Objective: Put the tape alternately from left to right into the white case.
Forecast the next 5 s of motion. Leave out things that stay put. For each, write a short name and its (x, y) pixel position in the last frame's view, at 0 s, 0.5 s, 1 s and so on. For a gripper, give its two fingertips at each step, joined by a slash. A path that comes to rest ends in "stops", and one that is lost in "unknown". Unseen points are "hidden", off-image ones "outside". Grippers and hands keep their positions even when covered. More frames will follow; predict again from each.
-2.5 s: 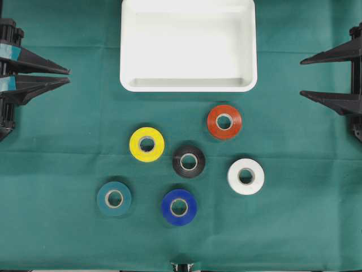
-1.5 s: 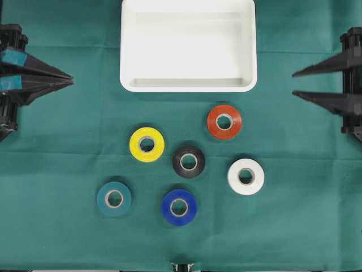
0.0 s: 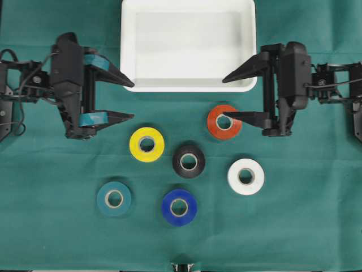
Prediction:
robot's left gripper: (131, 81)/(131, 121) (138, 84)/(138, 123) (137, 85)/(138, 123) (137, 84)/(138, 123) (138, 85)/(138, 123) (138, 87)/(137, 126) (138, 89)/(137, 128) (138, 89)/(137, 128) (136, 90)/(135, 128) stops
robot's right gripper: (227, 118)/(228, 78) (218, 119)/(219, 80) (219, 132)/(218, 93) (216, 159)/(211, 120) (212, 193)/(202, 153) (200, 205)/(190, 167) (188, 209)/(179, 171) (181, 211)/(175, 175) (178, 212)/(172, 176) (177, 211)/(170, 177) (173, 196)/(172, 192)

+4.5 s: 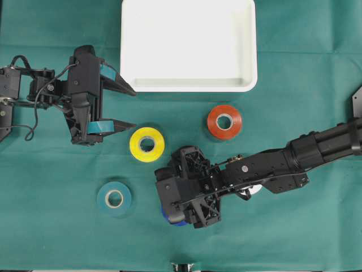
blue tape roll: (178, 208) (176, 211) (173, 215) (173, 194) (176, 155) (178, 117) (182, 87) (187, 59) (187, 55) (187, 57) (187, 58)
robot's right gripper: (177, 211)/(170, 177) (173, 196)/(172, 192) (171, 200)/(170, 195) (170, 205)/(169, 200) (173, 158)/(173, 153) (179, 108)/(180, 104) (183, 67)/(184, 63) (189, 42)/(191, 38) (191, 45)/(192, 41) (183, 59)/(193, 27) (184, 63)/(193, 31)

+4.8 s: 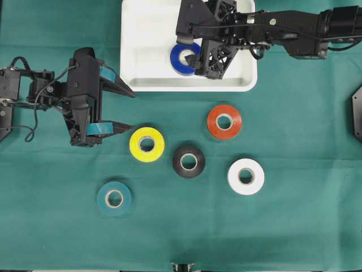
robot's left gripper: (134, 92)/(133, 131) (134, 92)/(133, 131) (134, 92)/(133, 131) (134, 92)/(133, 131) (134, 92)/(133, 131) (134, 94)/(133, 132) (134, 101)/(131, 140) (142, 108)/(140, 144) (146, 111)/(144, 145) (149, 114)/(148, 147) (150, 121)/(149, 141)
robot's right gripper: (185, 59)/(194, 28) (180, 78)/(186, 45) (187, 119)/(187, 84) (194, 142)/(191, 107) (207, 144)/(203, 108) (222, 147)/(217, 111) (227, 147)/(222, 111) stops

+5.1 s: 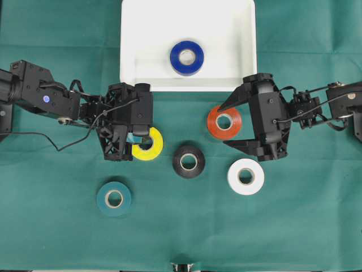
yellow tape roll: (146, 143) (145, 143) (142, 140) (144, 115) (146, 77) (145, 64) (148, 57) (150, 57) stops
robot's left gripper: (150, 126)/(149, 137) (150, 126)/(149, 136) (146, 123)/(146, 133) (146, 100)/(146, 110) (147, 54)/(148, 64) (146, 41)/(148, 50) (146, 38)/(148, 53) (144, 27)/(150, 63) (145, 26)/(151, 63) (147, 44)/(150, 83) (142, 73)/(143, 112)

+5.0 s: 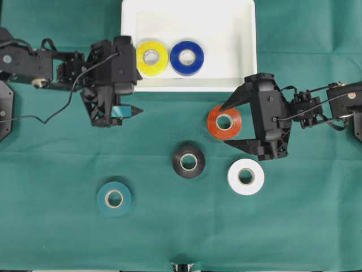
red tape roll: (224, 122) (224, 122) (224, 122) (224, 122) (224, 122) (224, 122) (224, 120) (222, 115) (222, 112) (226, 81) (233, 47)
robot's left gripper: (142, 74)/(143, 112) (136, 94)/(133, 134) stops
robot's right gripper: (227, 145)/(224, 110) (228, 145)/(224, 110) (228, 145)/(225, 110) (229, 146)/(228, 114) (226, 147)/(226, 115) (225, 146)/(225, 117) (225, 133)/(225, 129) (223, 131)/(223, 127) (224, 128)/(224, 124) (223, 99)/(224, 95) (231, 57)/(233, 53)

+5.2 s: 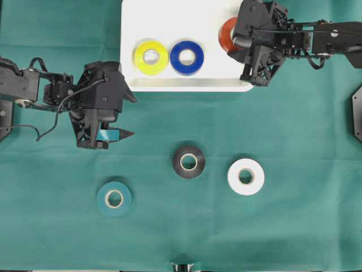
red tape roll: (236, 35) (223, 27) (221, 24) (218, 30) stops
robot's left gripper: (136, 97)/(133, 136) (136, 97)/(133, 136) (136, 97)/(133, 136) (136, 97)/(133, 136) (136, 97)/(133, 136) (136, 97)/(133, 136) (136, 97)/(133, 136) (136, 97)/(133, 136) (138, 97)/(136, 136) (156, 111)/(153, 150) (181, 128)/(175, 167)
robot's right gripper: (232, 51)/(233, 47) (219, 41)/(221, 37) (217, 38)/(218, 34) (214, 46)/(222, 25) (213, 52)/(225, 21) (221, 70)/(230, 37) (229, 91)/(234, 57) (239, 108)/(241, 72) stops

